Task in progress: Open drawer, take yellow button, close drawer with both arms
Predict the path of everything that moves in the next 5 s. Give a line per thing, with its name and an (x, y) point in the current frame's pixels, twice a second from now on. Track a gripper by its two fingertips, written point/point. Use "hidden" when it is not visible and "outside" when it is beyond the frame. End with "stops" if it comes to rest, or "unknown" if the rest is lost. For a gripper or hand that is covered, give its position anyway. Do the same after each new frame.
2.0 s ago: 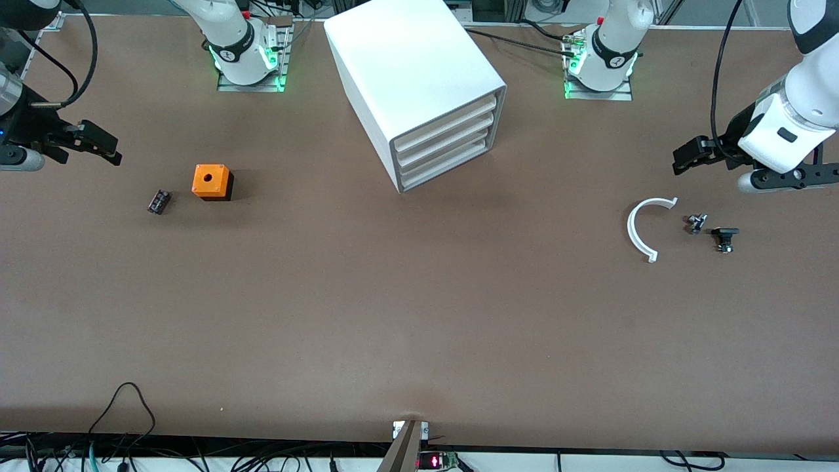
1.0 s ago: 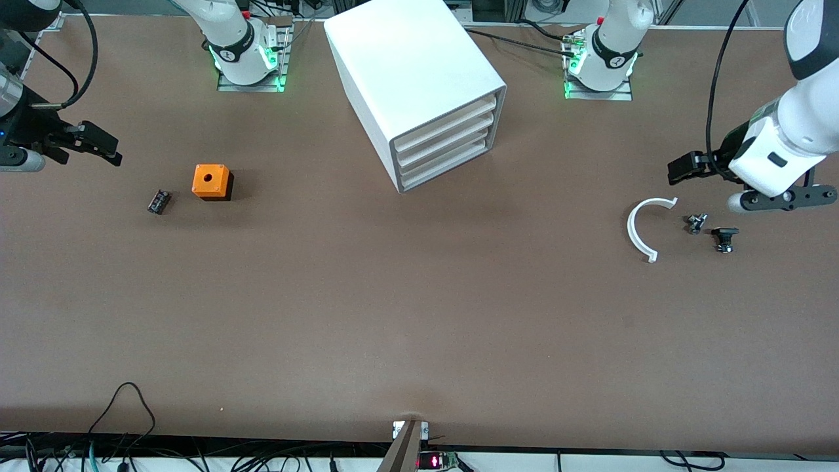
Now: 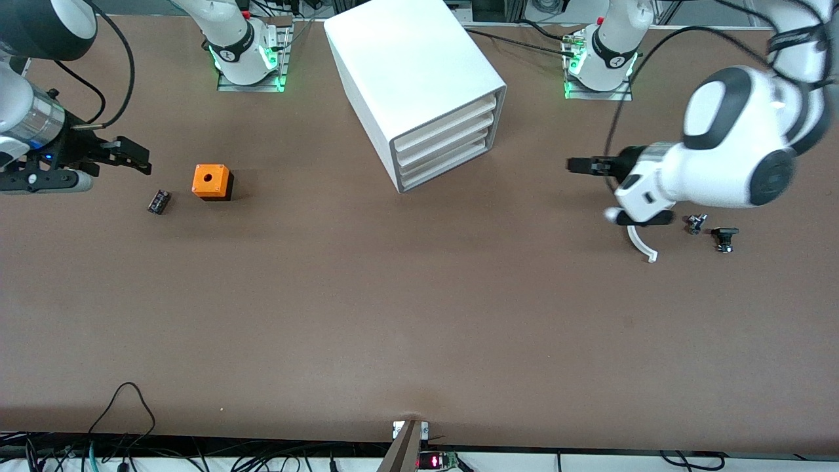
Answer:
white drawer: (427, 85) (427, 85) (427, 85) (429, 88) (438, 102) (458, 139) (462, 146) stops
robot's left gripper: (572, 164)/(608, 165) (482, 129)/(512, 133) (462, 113)/(490, 121) (460, 114)/(476, 119) (479, 137)/(490, 141) (499, 162)/(509, 166) (511, 176)/(530, 182) (561, 205)/(595, 216) (668, 188)/(713, 196) (700, 174)/(754, 178) (694, 171)/(749, 175)
robot's right gripper: (98, 171)/(146, 170) (134, 172)/(182, 165) (141, 173)/(186, 157) (143, 179)/(185, 153) (157, 190)/(194, 157) (189, 192)/(219, 155) (279, 191)/(297, 148) (387, 184)/(389, 142) (441, 199)/(431, 161) (461, 187)/(447, 152) (453, 182)/(439, 147)

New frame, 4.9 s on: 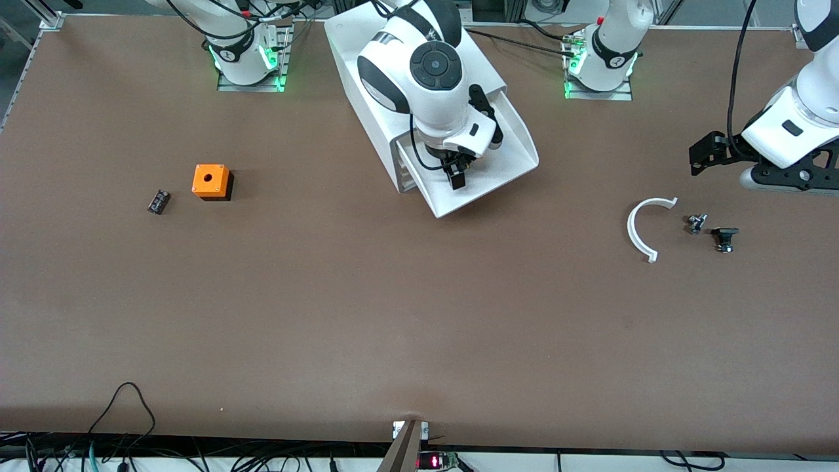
yellow button with black body: (463, 159) (463, 159) (463, 159) (463, 159) (461, 157) (402, 196) (342, 234) (287, 241) (252, 243) (238, 246) (225, 249)
robot's right gripper: (453, 183)/(439, 148) (461, 175)/(447, 143) (461, 174)/(450, 149) (461, 169)/(454, 155) (459, 168)/(454, 153) (418, 184)/(423, 167) (324, 235)/(339, 223) (279, 228)/(296, 225) (237, 234)/(253, 231) (202, 246)/(217, 241) (199, 247)/(213, 241)

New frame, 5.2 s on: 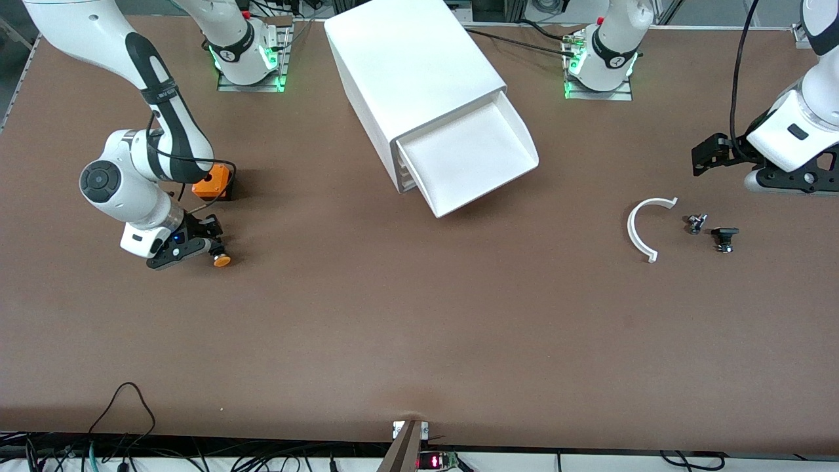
white drawer: (464, 149) (464, 149) (464, 149) (464, 149) (464, 149) (464, 149) (464, 149) (455, 133) (442, 111) (432, 93) (428, 86)
robot's left gripper: (696, 172)/(751, 175) (696, 172)/(751, 175) (696, 172)/(751, 175) (694, 172)/(748, 175) (641, 192)/(688, 195) (565, 213)/(609, 210) (519, 229)/(559, 221) (475, 208)/(512, 198) (451, 160)/(487, 150) (445, 150)/(480, 140) (440, 144)/(474, 131)
robot's right gripper: (195, 248)/(215, 240) (185, 247)/(219, 234) (184, 236)/(223, 225) (184, 212)/(229, 202) (111, 198)/(169, 193) (49, 187)/(108, 190) (45, 169)/(100, 173) (59, 154)/(109, 158) stops

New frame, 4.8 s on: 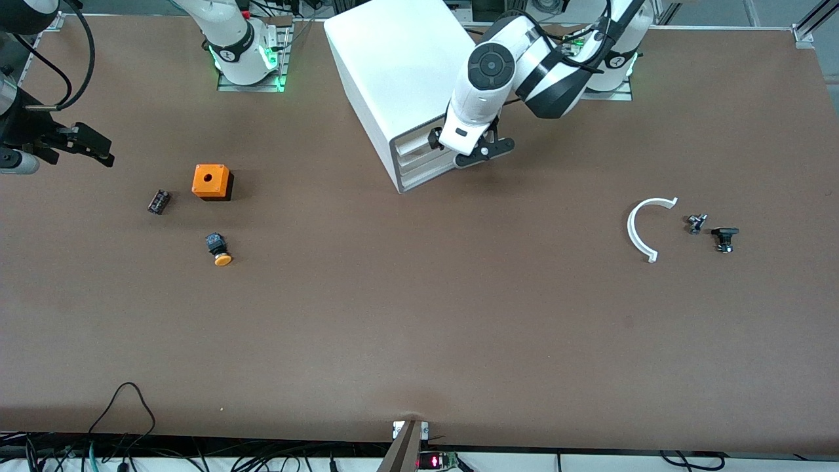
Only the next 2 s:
robot's left gripper: (442, 146)/(476, 135) (456, 165)/(490, 149) (564, 198)/(604, 188) (684, 175)/(733, 174) unknown

